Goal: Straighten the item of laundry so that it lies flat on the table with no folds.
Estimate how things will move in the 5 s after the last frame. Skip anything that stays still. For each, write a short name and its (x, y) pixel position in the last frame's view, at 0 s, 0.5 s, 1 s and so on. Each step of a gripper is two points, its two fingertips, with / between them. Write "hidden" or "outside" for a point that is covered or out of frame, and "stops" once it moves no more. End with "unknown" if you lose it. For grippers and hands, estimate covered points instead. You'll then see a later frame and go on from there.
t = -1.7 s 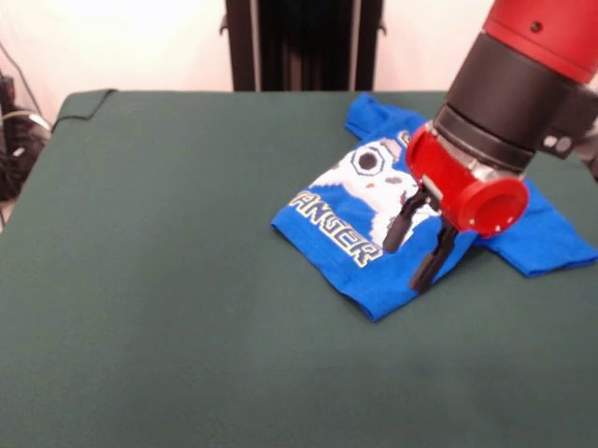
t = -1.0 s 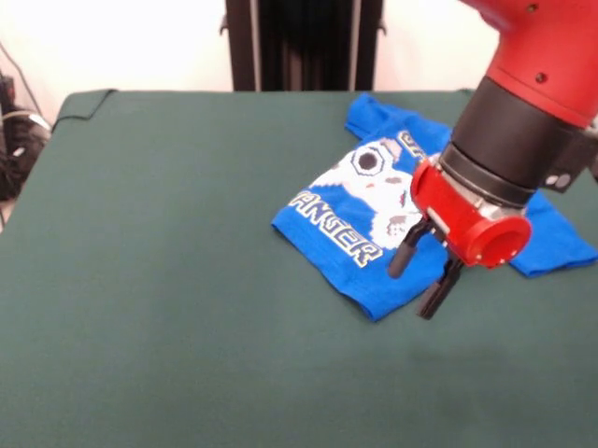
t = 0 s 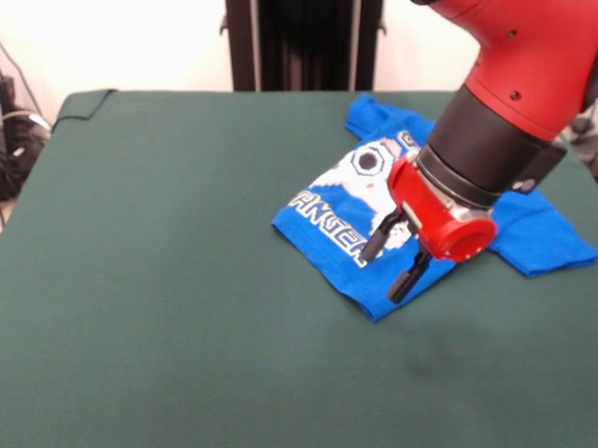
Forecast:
gripper: (384, 292)/(367, 261) (370, 272)/(354, 242) (348, 245)/(334, 216) (346, 253)/(333, 225) (369, 269)/(353, 242) (374, 279)/(358, 253) (377, 287)/(361, 261) (391, 284)/(373, 258) (385, 269)/(385, 269) (383, 269)/(383, 269) (390, 281)/(373, 255)

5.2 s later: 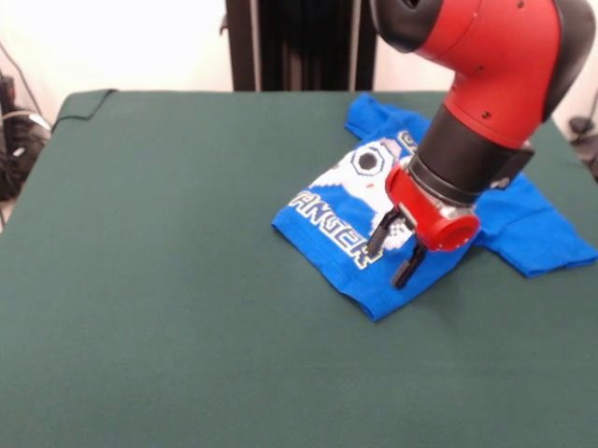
blue printed T-shirt: (419, 207) (419, 208) (419, 209) (418, 208) (418, 206) (419, 206) (421, 208) (420, 226) (417, 253) (428, 279) (439, 303)
gripper: (390, 280)/(372, 254) (391, 296)/(372, 272) (389, 297)/(370, 273) (374, 282)/(374, 282) (370, 280)/(370, 280) (373, 275)/(373, 275) (388, 274)/(388, 274) (397, 308)/(397, 308) (392, 348)/(392, 348) (452, 394)/(452, 394) (517, 420)/(517, 420)

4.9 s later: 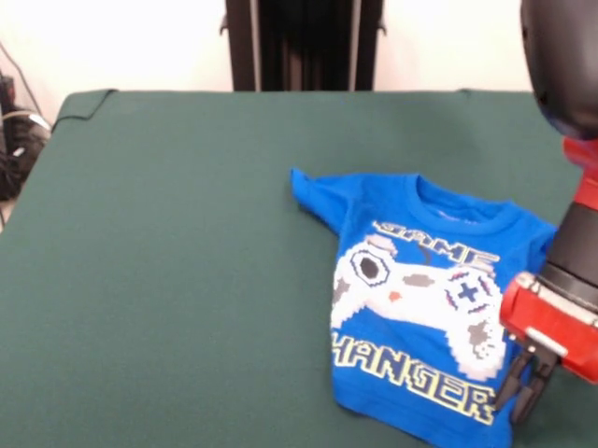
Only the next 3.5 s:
blue printed T-shirt: (437, 301) (446, 308) (448, 319) (453, 329) stops
gripper: (508, 418)/(508, 418) (527, 415)/(527, 415) (523, 388)/(519, 385) (518, 412)/(469, 376) (525, 399)/(476, 364) (535, 302)/(486, 274) (542, 250)/(487, 225) (514, 241)/(463, 215)

